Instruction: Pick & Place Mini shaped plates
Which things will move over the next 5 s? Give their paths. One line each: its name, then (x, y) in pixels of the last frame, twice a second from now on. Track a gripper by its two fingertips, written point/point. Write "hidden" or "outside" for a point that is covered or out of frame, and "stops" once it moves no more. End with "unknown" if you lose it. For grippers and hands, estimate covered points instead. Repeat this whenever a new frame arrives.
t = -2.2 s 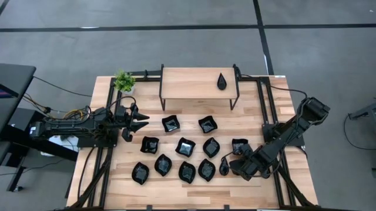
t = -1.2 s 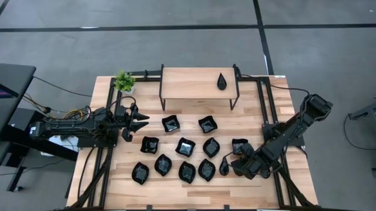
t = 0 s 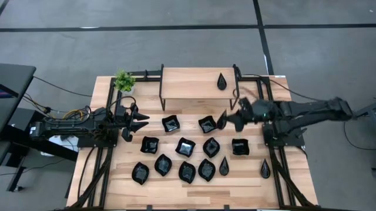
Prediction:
black teardrop dish: (222, 121) (227, 92) (225, 82) stops
robot's right gripper: (224, 119)/(224, 119) (230, 88)/(230, 88) (225, 76)/(225, 76) (223, 77)/(223, 77) (223, 77)/(223, 77) (223, 78)/(223, 78) (222, 77)/(223, 77) (224, 76)/(225, 75) (228, 83)/(228, 83) (242, 116)/(242, 116) (258, 153)/(258, 153)

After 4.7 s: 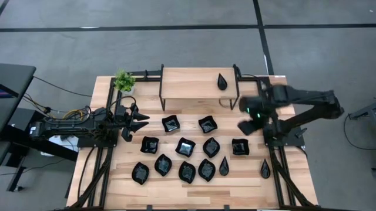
robot's right gripper: (251, 133)/(251, 133) (259, 163)/(259, 163) (266, 172)/(266, 172) (265, 171)/(267, 171) (266, 171)/(269, 171) (264, 174)/(266, 174) (262, 175)/(264, 174) (260, 174)/(262, 174) (253, 175)/(255, 174) (262, 174)/(264, 173) (261, 171)/(264, 171)

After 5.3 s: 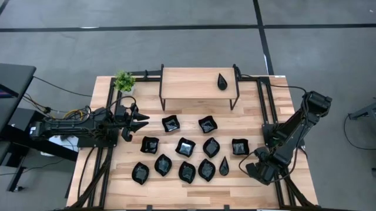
black teardrop dish: hidden hidden hidden hidden hidden (251, 171) (229, 130) (228, 103) (228, 81) (222, 78) (222, 81)
robot's right gripper: (261, 172)/(263, 171) (260, 172)/(263, 171) (260, 171)/(263, 170) (261, 170)/(261, 170) (261, 171)/(261, 171) (252, 168)/(252, 168) (230, 130)/(230, 130) (232, 91)/(232, 91) (229, 77)/(229, 77) (224, 75)/(224, 75) (224, 77)/(224, 77)

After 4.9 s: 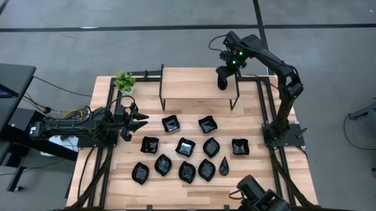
robot's right gripper: (223, 77)/(223, 77) (223, 78)/(223, 78) (224, 77)/(224, 77) (223, 77)/(224, 77) (228, 77)/(229, 76) (231, 106)/(232, 105) (236, 157)/(238, 155) (230, 170)/(234, 167) (225, 165)/(229, 163) (227, 170)/(230, 167) (238, 156)/(241, 152)

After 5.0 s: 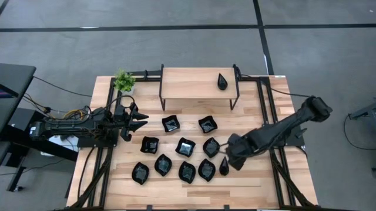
black teardrop dish: (224, 167) (224, 167) (224, 167) (224, 167) (224, 167) (224, 167) (224, 167) (224, 167) (223, 164) (213, 148) (223, 100)
robot's right gripper: (238, 156)/(241, 152) (240, 144)/(242, 142) (231, 168)/(233, 166) (229, 175)/(232, 172) (225, 169)/(228, 167) (225, 166)/(228, 164) (224, 164)/(227, 162) (225, 163)/(225, 163) (223, 164)/(223, 164) (215, 141)/(215, 141) (227, 92)/(227, 92)

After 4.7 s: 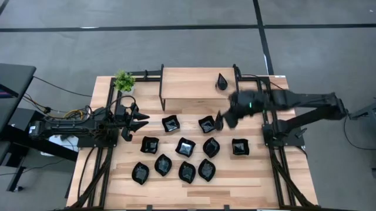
black teardrop dish: (219, 121) (225, 86) (223, 81) stops
robot's right gripper: (220, 118)/(220, 118) (228, 80)/(228, 80) (224, 74)/(224, 74) (222, 76)/(222, 76) (223, 76)/(223, 76) (225, 76)/(226, 75) (234, 102)/(235, 101) (244, 136)/(246, 135) (246, 147)/(249, 146) (246, 150)/(250, 149) (243, 150)/(247, 148)

